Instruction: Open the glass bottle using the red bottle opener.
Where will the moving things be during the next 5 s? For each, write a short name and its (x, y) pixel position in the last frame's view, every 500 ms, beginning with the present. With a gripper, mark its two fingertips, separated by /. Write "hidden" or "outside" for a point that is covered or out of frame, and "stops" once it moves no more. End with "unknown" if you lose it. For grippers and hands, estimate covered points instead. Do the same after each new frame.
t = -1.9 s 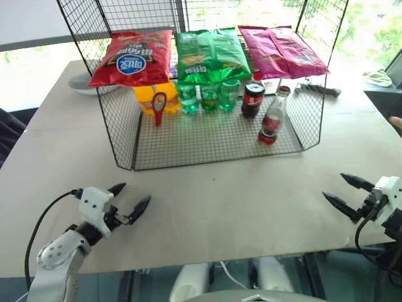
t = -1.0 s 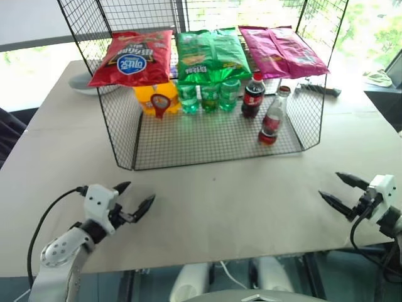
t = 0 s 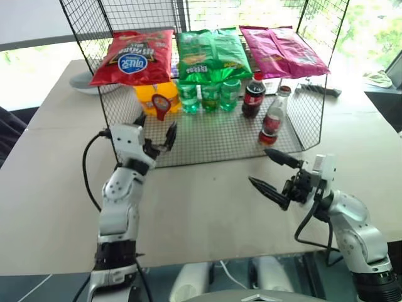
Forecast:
red bottle opener: (161, 106) (159, 108) (160, 108) (163, 110) (164, 113) (201, 127) (228, 141) (234, 143) (240, 140) (299, 109) (329, 95)
left gripper: (145, 111)/(175, 121) (142, 95)/(172, 103) (156, 100)/(162, 100) (162, 102)/(165, 103) (162, 103)/(165, 105) (200, 117)/(203, 118) (231, 132)/(233, 134) (238, 135)/(240, 137) (235, 134)/(240, 138) (239, 119)/(254, 131) (251, 110)/(269, 127)
right gripper: (264, 150)/(248, 177) (256, 145)/(240, 172) (255, 141)/(238, 169) (253, 139)/(235, 166) (249, 141)/(232, 167) (237, 153)/(224, 174) (229, 161)/(218, 177) (225, 165)/(221, 171) (229, 161)/(226, 164) (283, 125)/(279, 126) (310, 107)/(305, 108)

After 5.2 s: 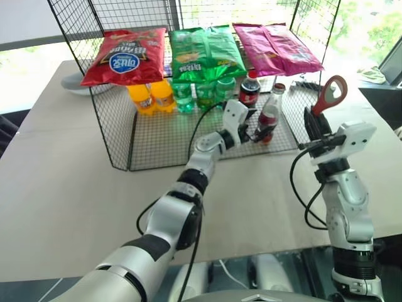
red bottle opener: (329, 96) (327, 98) (330, 96) (333, 94) (326, 97) (317, 100) (308, 103) (303, 104) (301, 105) (299, 106) (262, 126)
glass cola bottle: (269, 115) (270, 115) (270, 112) (269, 110) (248, 128) (236, 145) (227, 158) stops
red metal bottle cap: (280, 87) (280, 86) (278, 83) (277, 81) (253, 102) (240, 121) (229, 136) stops
left gripper: (257, 109)/(276, 126) (266, 109)/(285, 124) (267, 105)/(284, 121) (269, 101)/(284, 117) (247, 117)/(262, 135) (235, 131)/(251, 152) (225, 141)/(242, 164) (224, 133)/(245, 157) (226, 133)/(247, 156) (226, 138)/(245, 153) (226, 138)/(245, 153)
right gripper: (310, 107)/(305, 108) (307, 109)/(302, 110) (310, 108)/(305, 108) (313, 106)/(308, 107) (307, 108)/(302, 109) (300, 112)/(294, 114) (292, 115)/(287, 117) (287, 117)/(282, 119) (285, 117)/(280, 120) (284, 118)/(279, 121) (259, 135)/(254, 137)

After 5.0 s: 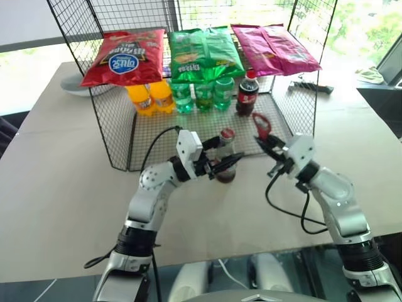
red bottle opener: (262, 126) (241, 135) (236, 134) (235, 132) (237, 131) (240, 121) (243, 112) (247, 106) (254, 114) (261, 128) (263, 146)
red metal bottle cap: (227, 133) (228, 133) (229, 133) (229, 133) (230, 133) (214, 159) (199, 186) (202, 193) (195, 188) (193, 191) (192, 191)
left gripper: (226, 138)/(245, 153) (227, 139)/(246, 153) (227, 139)/(246, 153) (227, 138)/(246, 152) (227, 138)/(246, 152) (228, 138)/(247, 152) (228, 137)/(247, 152) (228, 137)/(247, 153) (225, 139)/(245, 159) (221, 143)/(239, 166) (205, 152)/(225, 175)
right gripper: (259, 135)/(254, 137) (248, 134)/(244, 139) (246, 129)/(244, 135) (248, 122)/(245, 126) (250, 118)/(247, 121) (254, 104)/(251, 108) (258, 90)/(255, 95) (263, 87)/(259, 93) (264, 109)/(260, 113) (266, 134)/(261, 137) (270, 157)/(261, 161)

